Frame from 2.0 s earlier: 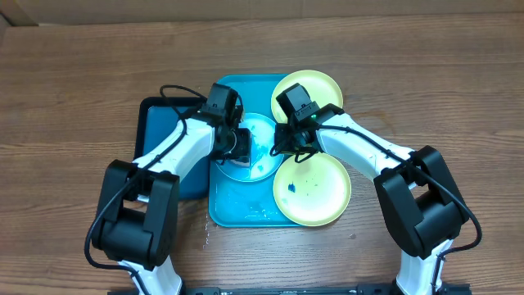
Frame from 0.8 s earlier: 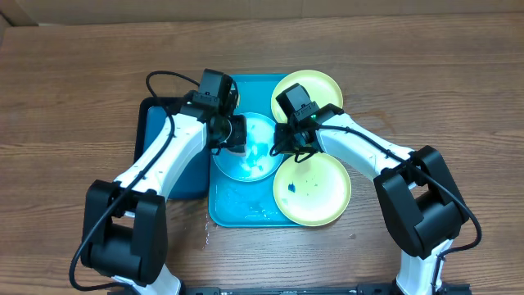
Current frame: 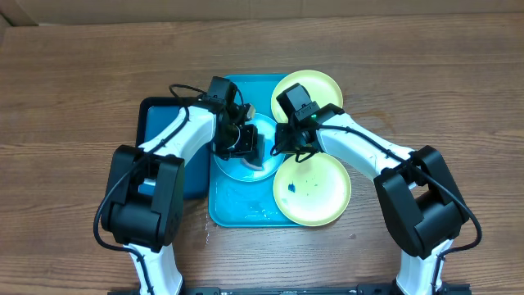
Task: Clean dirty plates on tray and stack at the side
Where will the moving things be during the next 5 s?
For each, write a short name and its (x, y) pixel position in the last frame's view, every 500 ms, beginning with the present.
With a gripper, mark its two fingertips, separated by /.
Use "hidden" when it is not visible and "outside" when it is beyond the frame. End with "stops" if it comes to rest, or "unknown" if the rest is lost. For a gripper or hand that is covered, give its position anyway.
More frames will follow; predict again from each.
dark green sponge: (255, 152) (254, 136) (241, 140) (242, 146) (250, 136) (236, 147) (252, 148) (220, 146) (172, 156) (173, 159) (173, 163)
robot's left gripper: (258, 154)/(258, 154) (251, 133)/(251, 133) (240, 145)/(240, 145) (250, 150)/(250, 150) (250, 136)/(250, 136) (237, 149)/(237, 149) (258, 151)/(258, 151) (208, 135)/(208, 135) (172, 157)/(172, 157) (157, 158)/(182, 149) (132, 132)/(169, 114)

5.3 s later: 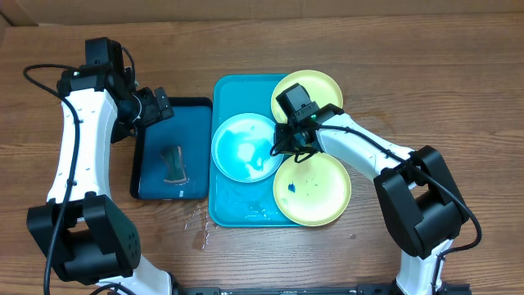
light blue plate: (249, 147) (249, 147) (249, 147) (249, 147) (250, 147) (250, 147) (249, 147) (248, 149) (243, 143) (214, 130) (200, 124)
robot's right gripper: (284, 146)/(284, 146) (284, 146)/(284, 146) (283, 146)/(285, 146) (284, 145)/(284, 145) (284, 144)/(294, 145) (282, 146)/(290, 146) (284, 146)/(286, 146) (283, 149)/(283, 149) (284, 144)/(284, 144) (252, 128)/(252, 128) (234, 121)/(234, 121)

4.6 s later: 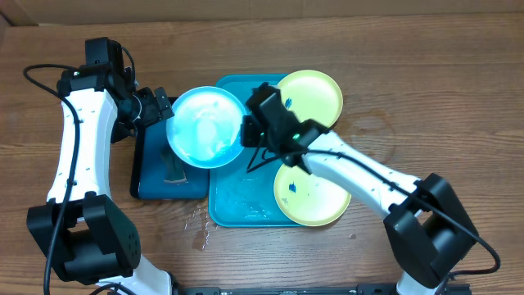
light blue plate: (207, 127) (198, 123) (188, 119) (181, 113) (176, 102) (177, 102) (183, 110) (183, 111) (178, 112) (203, 126) (228, 139)
robot's left gripper: (132, 132)/(169, 114) (132, 132)/(169, 114) (132, 132)/(169, 114) (132, 132)/(169, 114) (132, 132)/(169, 114) (132, 132)/(169, 114) (132, 132)/(169, 114) (144, 135)/(178, 114) (99, 138)/(121, 106) (91, 140)/(111, 105) (91, 140)/(111, 105)
robot's right gripper: (246, 127)/(246, 127) (232, 118)/(232, 118) (223, 109)/(223, 109) (220, 104)/(220, 104) (210, 84)/(210, 84) (205, 76)/(205, 76) (209, 87)/(210, 87) (210, 87)/(210, 87) (209, 88)/(209, 87) (242, 101)/(242, 101) (282, 126)/(282, 126)

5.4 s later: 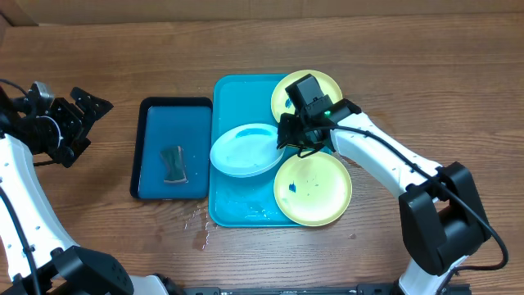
light blue plate: (248, 150) (248, 150) (248, 151) (248, 151) (248, 151) (249, 149) (250, 145) (245, 136) (230, 118) (216, 100) (176, 89)
robot's right gripper: (284, 138)/(285, 138) (287, 146)/(290, 147) (280, 148)/(291, 149) (280, 151)/(287, 152) (282, 152)/(288, 153) (284, 151)/(285, 152) (289, 148)/(289, 148) (286, 144)/(286, 144) (288, 131)/(288, 131) (263, 100)/(263, 100) (219, 82)/(219, 82)

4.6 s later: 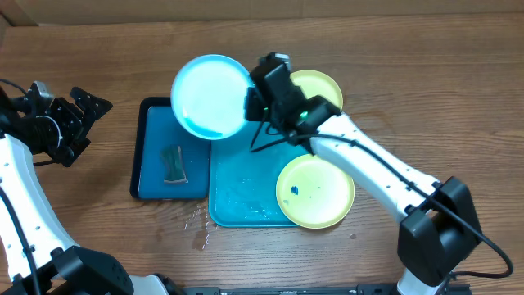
light blue plate: (213, 97) (171, 86) (154, 68) (148, 51) (150, 51) (160, 66) (196, 77) (251, 72) (344, 70) (399, 101) (395, 123)
robot's right gripper: (253, 98)/(253, 98) (212, 77)/(212, 77) (200, 52)/(200, 52) (198, 34)/(198, 34) (198, 34)/(198, 34) (204, 50)/(204, 50) (244, 64)/(244, 64) (292, 74)/(292, 74) (386, 87)/(387, 87) (434, 122)/(434, 122) (430, 146)/(430, 146)

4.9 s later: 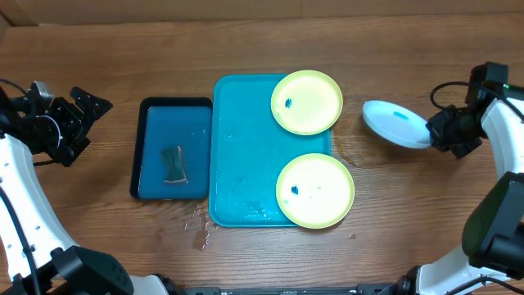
light blue plate: (398, 124) (382, 121) (375, 120) stops
yellow plate with blue stain: (315, 191) (315, 191) (315, 191) (315, 191) (315, 191) (315, 191) (312, 190) (297, 186) (267, 170) stops
robot's right gripper: (432, 144)/(432, 144) (410, 148)/(410, 148) (393, 143)/(401, 151) (383, 143)/(398, 156) (347, 180)/(366, 188) (342, 204)/(355, 208) (346, 208)/(351, 210) (332, 197)/(332, 197) (304, 179)/(304, 179) (294, 173)/(308, 176) (298, 161)/(309, 162)

